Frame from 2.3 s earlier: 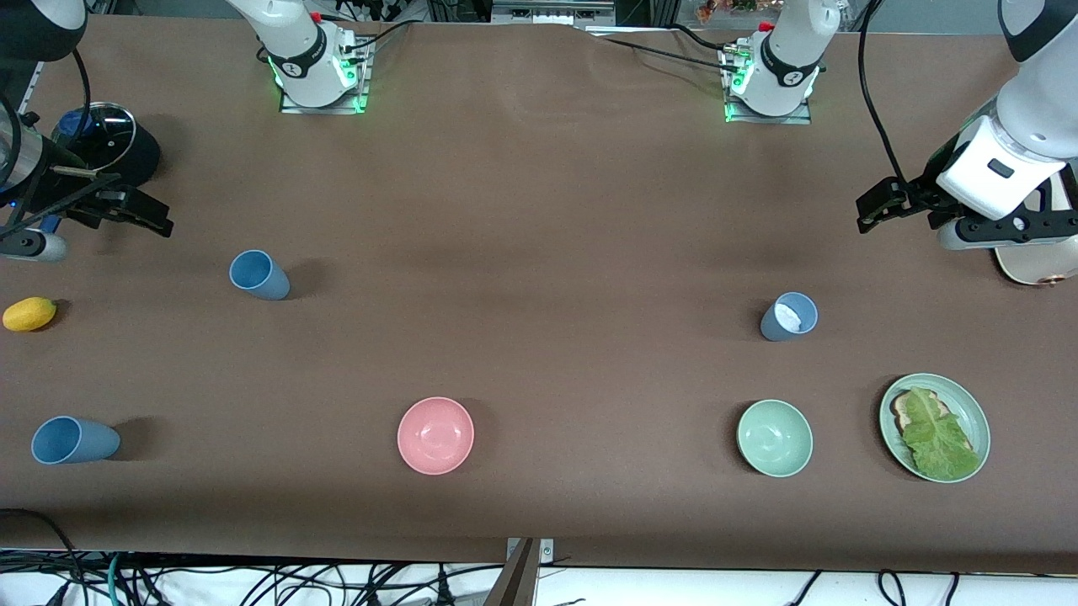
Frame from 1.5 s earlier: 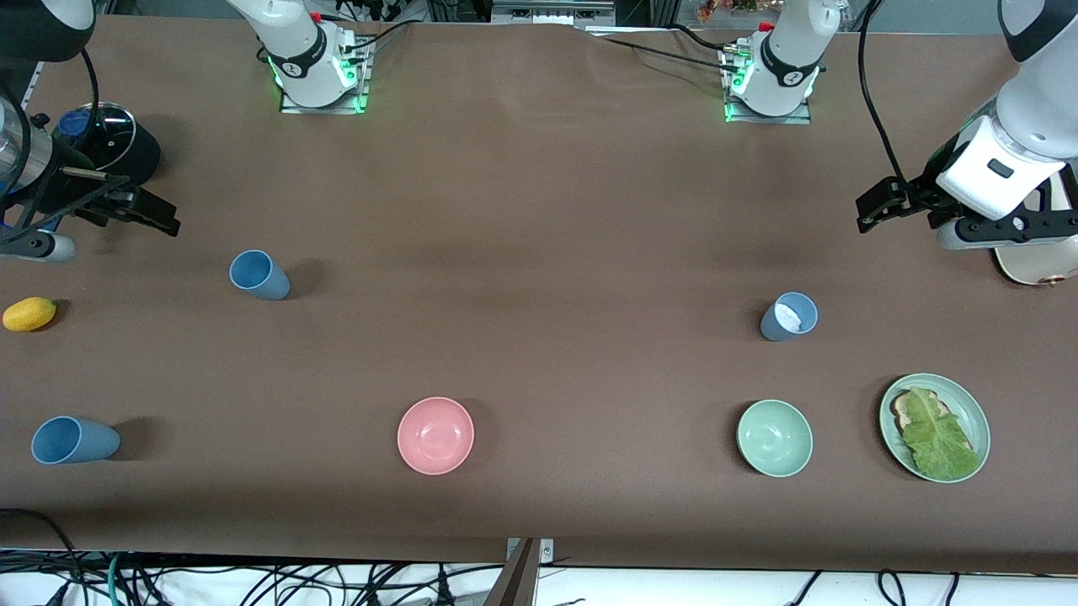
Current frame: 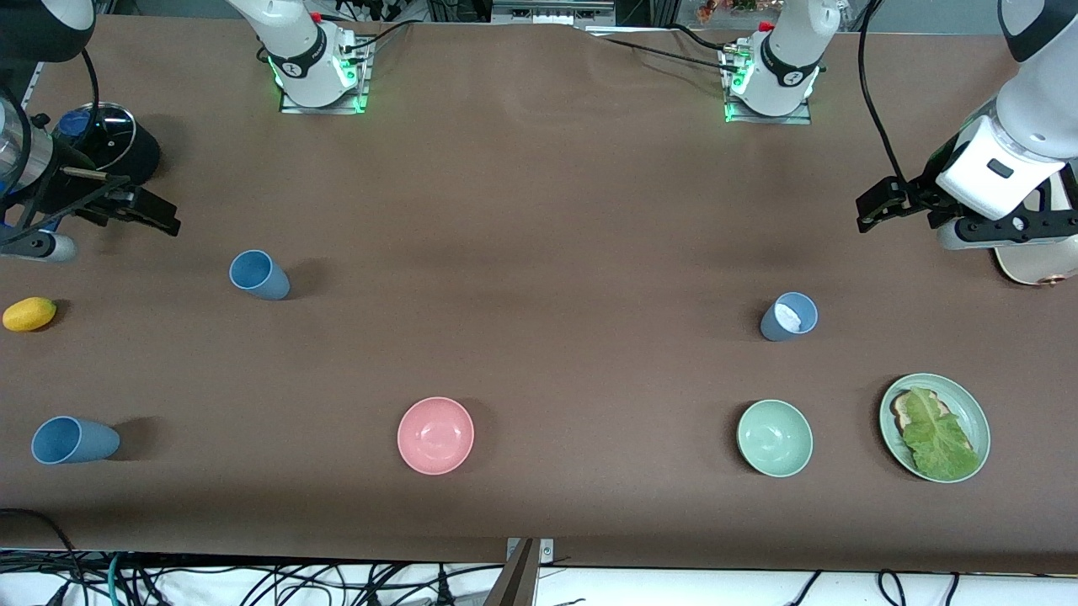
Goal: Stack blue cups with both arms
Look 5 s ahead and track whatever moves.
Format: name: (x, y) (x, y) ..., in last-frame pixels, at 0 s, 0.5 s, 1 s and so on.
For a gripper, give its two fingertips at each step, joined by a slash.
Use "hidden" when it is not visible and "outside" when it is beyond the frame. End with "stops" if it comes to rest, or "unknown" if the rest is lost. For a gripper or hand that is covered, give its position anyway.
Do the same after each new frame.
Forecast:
robot's left gripper: (862, 225)/(927, 222) (863, 225)/(927, 222) (863, 225)/(928, 222) (860, 223)/(925, 219) (856, 228)/(919, 225) (858, 232)/(920, 228) (833, 275)/(892, 276) (809, 312)/(861, 322) (798, 307)/(843, 318) (803, 316)/(815, 319) (808, 322)/(808, 322)

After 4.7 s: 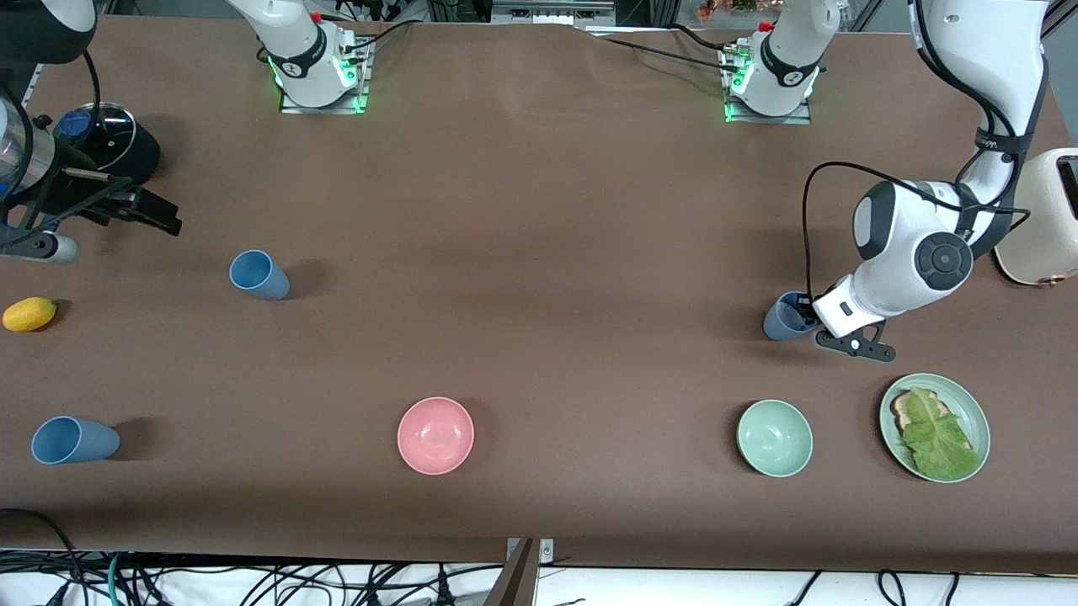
blue cup with pale interior: (790, 316) (774, 310) (669, 279) (570, 253) (553, 263) stops
robot's left gripper: (810, 319)/(810, 320) (797, 314)/(797, 314) (689, 276)/(690, 276) (582, 246)/(582, 246) (568, 258)/(571, 258) (559, 257)/(596, 258) (675, 273)/(734, 263) (820, 247)/(885, 240) (882, 224)/(947, 223) (880, 215)/(945, 214) (874, 210)/(941, 211)
robot's right gripper: (111, 220)/(175, 229) (111, 220)/(175, 229) (112, 219)/(176, 229) (112, 219)/(176, 228) (114, 219)/(178, 229) (115, 219)/(178, 230) (139, 235)/(199, 244) (140, 269)/(193, 273) (173, 271)/(221, 274) (191, 272)/(237, 274) (201, 271)/(246, 273)

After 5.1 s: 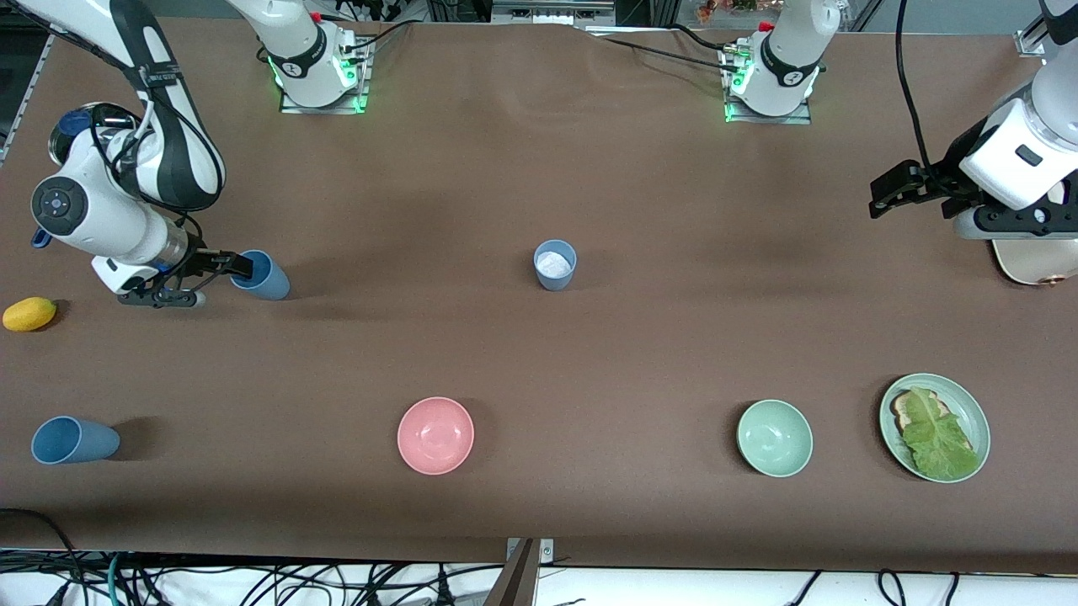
blue cup: (259, 274) (261, 276) (265, 279) (325, 272) (420, 257) (501, 253) (538, 252) (549, 249) stops
robot's left gripper: (874, 210)/(941, 211) (874, 211)/(940, 211) (871, 213)/(938, 213) (870, 214)/(936, 215) (865, 223)/(929, 224) (865, 228)/(930, 229) (862, 255)/(925, 256) (871, 257)/(936, 257) (876, 254)/(942, 254) (873, 252)/(940, 253) (856, 244)/(922, 246)
robot's right gripper: (202, 271)/(247, 274) (220, 275)/(241, 276) (237, 278)/(239, 278) (287, 274)/(290, 274) (389, 251)/(392, 252) (484, 242)/(486, 243) (518, 243)/(521, 244) (527, 235)/(530, 236) (534, 231)/(536, 231) (531, 234)/(534, 235) (529, 240)/(531, 240)

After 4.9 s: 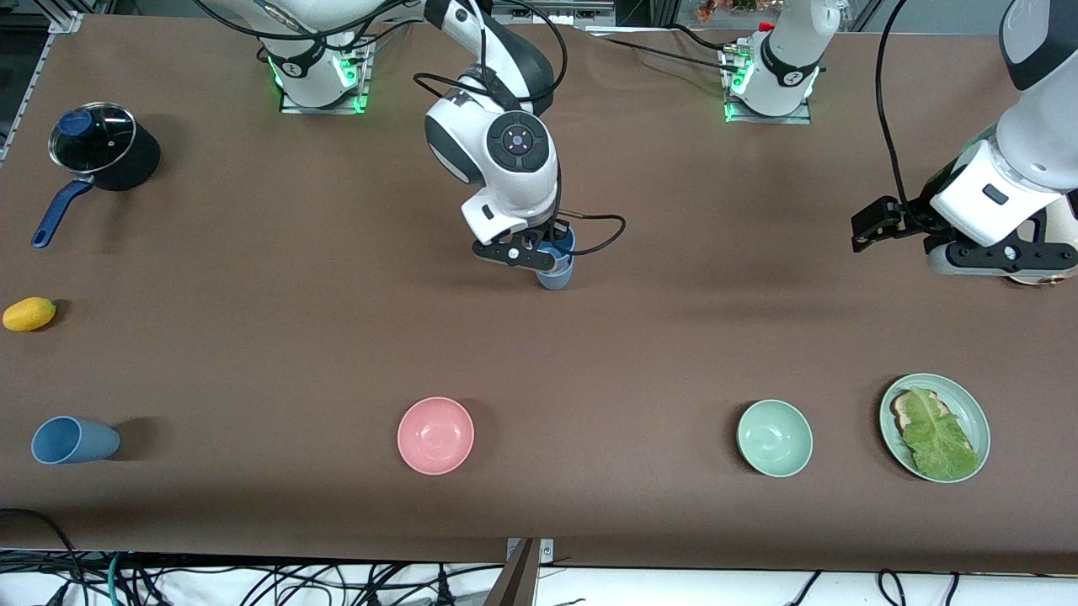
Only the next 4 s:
robot's right gripper: (529, 238)/(532, 239) (518, 247)/(546, 254) (485, 256)/(534, 266) (368, 303)/(420, 315) (272, 306)/(327, 321) (185, 260)/(249, 272) (157, 266)/(220, 275) (102, 222)/(164, 231) (112, 220)/(172, 229)

